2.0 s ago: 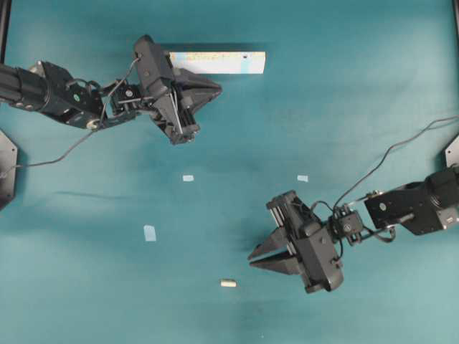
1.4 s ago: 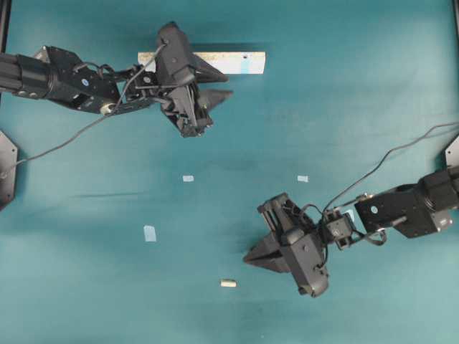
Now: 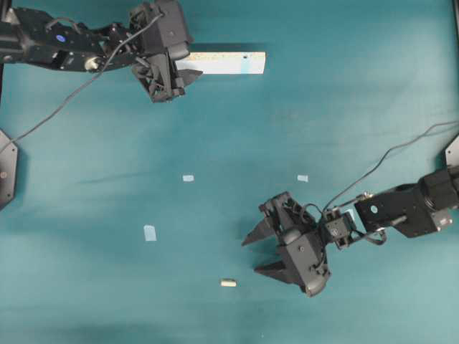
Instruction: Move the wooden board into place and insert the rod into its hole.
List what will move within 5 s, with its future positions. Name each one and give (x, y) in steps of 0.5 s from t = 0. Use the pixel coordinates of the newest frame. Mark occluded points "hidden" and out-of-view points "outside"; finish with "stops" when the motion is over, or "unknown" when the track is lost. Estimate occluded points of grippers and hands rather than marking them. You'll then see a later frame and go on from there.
white wooden board with hole: (202, 62) (202, 62) (202, 62) (203, 62) (215, 84) (231, 114) (245, 142) (251, 159) (253, 170) (249, 171) (249, 172)
robot's left gripper: (190, 54) (190, 63) (190, 65) (190, 64) (203, 63) (221, 107) (227, 144) (238, 168) (233, 171) stops

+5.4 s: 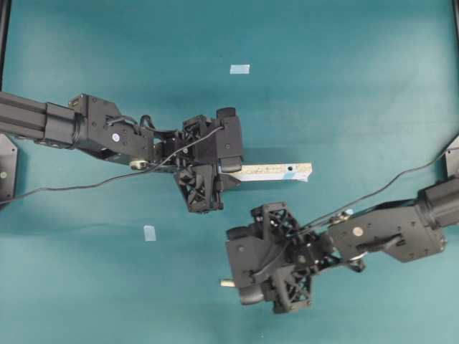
short wooden rod: (228, 283) hidden hidden hidden hidden hidden hidden hidden hidden (235, 259) (240, 232)
robot's right gripper: (251, 265) (222, 272) (217, 283) (218, 284) (215, 284) (216, 283) (217, 282) (216, 279) (219, 274) (234, 259) (246, 230)

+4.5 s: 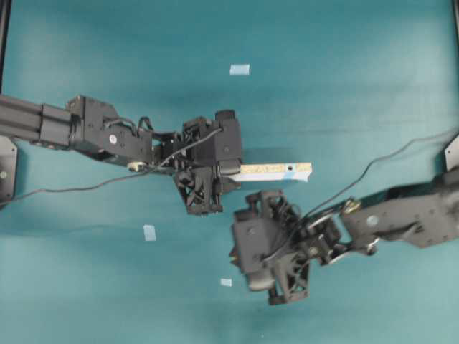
short wooden rod: (235, 259) (240, 230) (268, 195) (288, 167) (290, 156) (299, 150) (299, 148) (292, 152) (283, 154) stops
robot's right gripper: (235, 258) (246, 228) (272, 199) (304, 162) (302, 156) (314, 147) (315, 145) (308, 149) (297, 151) stops

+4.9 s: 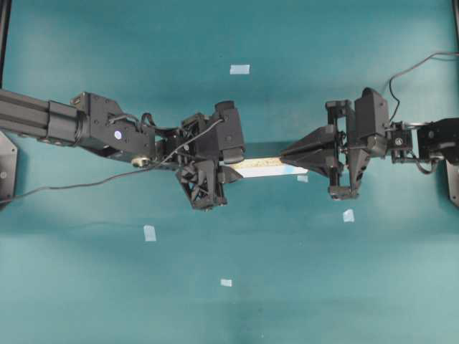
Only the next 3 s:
short wooden rod: (283, 157) (287, 157) (291, 157) (294, 158) (293, 159) (291, 162) (290, 164)
robot's right gripper: (295, 153) (298, 153) (305, 156) (312, 158) (312, 159) (308, 165) (308, 168)

